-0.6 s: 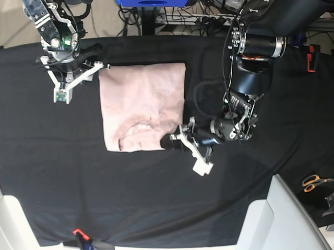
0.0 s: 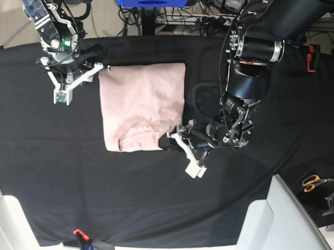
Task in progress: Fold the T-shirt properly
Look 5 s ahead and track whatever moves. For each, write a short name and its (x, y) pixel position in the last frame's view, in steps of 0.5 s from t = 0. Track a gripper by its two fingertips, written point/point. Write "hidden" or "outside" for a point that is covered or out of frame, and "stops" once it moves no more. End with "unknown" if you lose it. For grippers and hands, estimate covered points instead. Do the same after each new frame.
robot's left gripper: (162, 146)/(160, 146) (165, 150)/(159, 149) (184, 177)/(172, 176) (162, 146)/(162, 146) (138, 100)/(138, 100) (144, 75)/(144, 75) (158, 63)/(158, 63) (165, 81)/(165, 81) (154, 78)/(154, 78) (172, 126)/(171, 126) (167, 140)/(167, 140)
robot's right gripper: (84, 87)/(71, 85) (84, 89)/(71, 87) (84, 89)/(71, 87) (104, 87)/(96, 87) (127, 90)/(126, 91) (109, 92)/(108, 92) (109, 88)/(108, 88) (118, 89)/(116, 90) (112, 76)/(110, 76) (108, 124)/(106, 125) (107, 132)/(106, 133)

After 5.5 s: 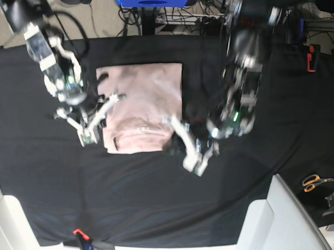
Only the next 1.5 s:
robot's left gripper: (167, 148)/(167, 148) (210, 44)/(210, 44) outside (203, 12)/(203, 12)
robot's right gripper: (103, 128)/(102, 129) (61, 58)/(59, 58) outside (94, 9)/(93, 9)

